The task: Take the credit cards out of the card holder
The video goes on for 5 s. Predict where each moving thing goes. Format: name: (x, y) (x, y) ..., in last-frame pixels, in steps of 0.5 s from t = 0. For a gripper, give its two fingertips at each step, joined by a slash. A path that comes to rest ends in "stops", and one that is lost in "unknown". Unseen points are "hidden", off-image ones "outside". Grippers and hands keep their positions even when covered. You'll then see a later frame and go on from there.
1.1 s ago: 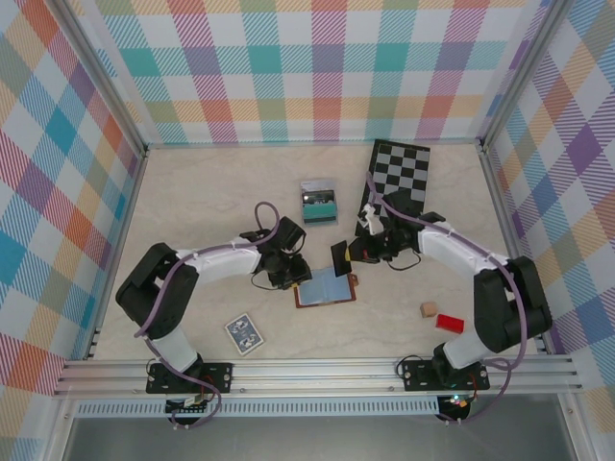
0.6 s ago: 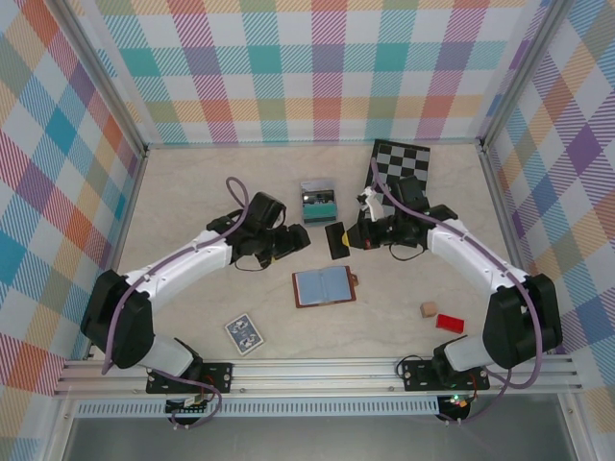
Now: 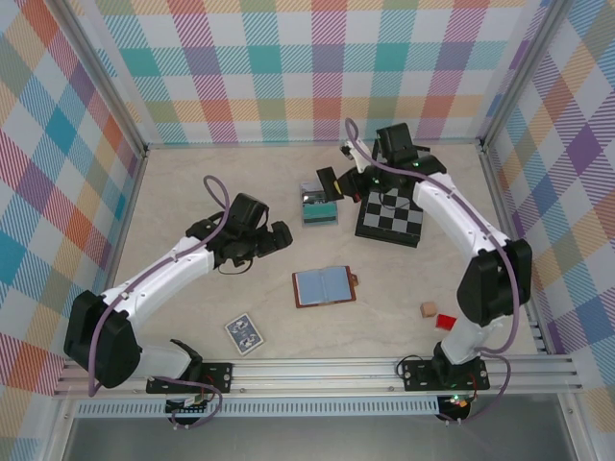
black credit card: (330, 184) (322, 187) (322, 194) (320, 189) (322, 192) (321, 197) stops
robot's left gripper: (252, 252)/(284, 239) (250, 256)/(282, 242) (250, 259)/(281, 246) (250, 262)/(281, 249) (250, 264)/(281, 251) (250, 264)/(281, 251) (249, 266)/(281, 253) (251, 268)/(281, 254) (274, 278)/(294, 267) (294, 293)/(305, 287) (302, 288)/(307, 286)
robot's right gripper: (337, 185)/(337, 185) (329, 190)/(329, 190) (328, 191)/(328, 191) (327, 189)/(327, 189) (330, 193)/(330, 193) (327, 198)/(327, 197) (327, 200)/(327, 197) (329, 193)/(330, 189) (344, 200)/(349, 197) (339, 264)/(344, 263) (341, 275)/(346, 275)

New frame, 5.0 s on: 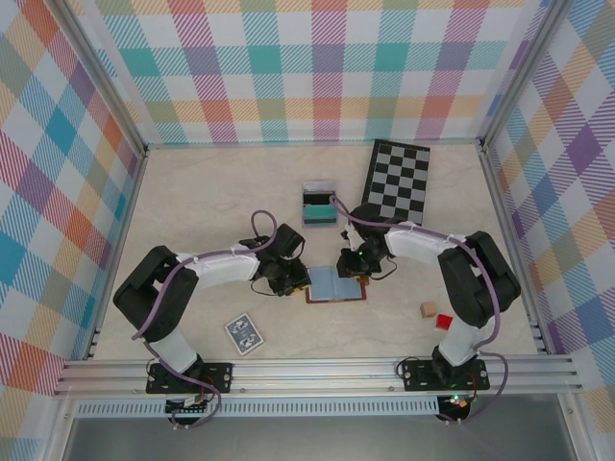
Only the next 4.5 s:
robot's left gripper: (302, 288)/(307, 286) (304, 283)/(310, 280) (309, 286)/(315, 284) (323, 283)/(323, 283) (311, 278)/(319, 276) (223, 239)/(257, 223) (164, 247)/(199, 231) (169, 240)/(203, 229) (192, 227)/(225, 224) (199, 229)/(231, 228)
robot's right gripper: (341, 275)/(346, 275) (341, 277)/(347, 277) (341, 277)/(347, 277) (341, 277)/(346, 277) (341, 269)/(350, 269) (366, 209)/(401, 208) (424, 221)/(460, 231) (423, 225)/(457, 232) (406, 221)/(438, 221) (402, 221)/(433, 220)

